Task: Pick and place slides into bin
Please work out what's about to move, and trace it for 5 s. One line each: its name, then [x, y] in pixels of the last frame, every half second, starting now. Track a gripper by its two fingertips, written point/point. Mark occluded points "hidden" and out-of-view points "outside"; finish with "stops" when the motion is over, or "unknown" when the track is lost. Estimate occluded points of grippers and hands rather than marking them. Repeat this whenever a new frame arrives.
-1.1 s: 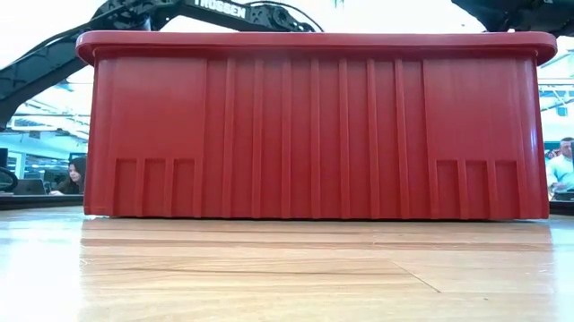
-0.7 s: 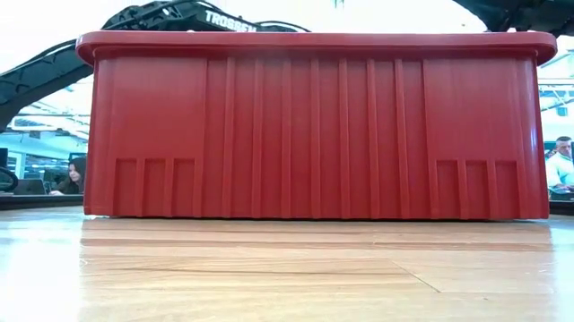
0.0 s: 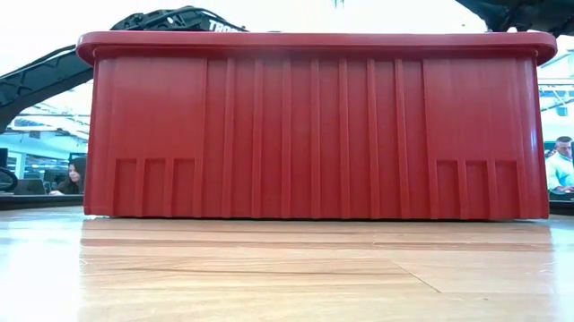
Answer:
robot's left gripper: [364, 133]/[363, 131] [369, 137]/[366, 125] [334, 1]/outside outside outside outside outside outside outside [115, 0]/[115, 0] [114, 1]/outside
robot's right gripper: outside outside outside outside outside outside [479, 5]/[479, 5] [475, 13]/[475, 13] [466, 16]/[466, 16] stops

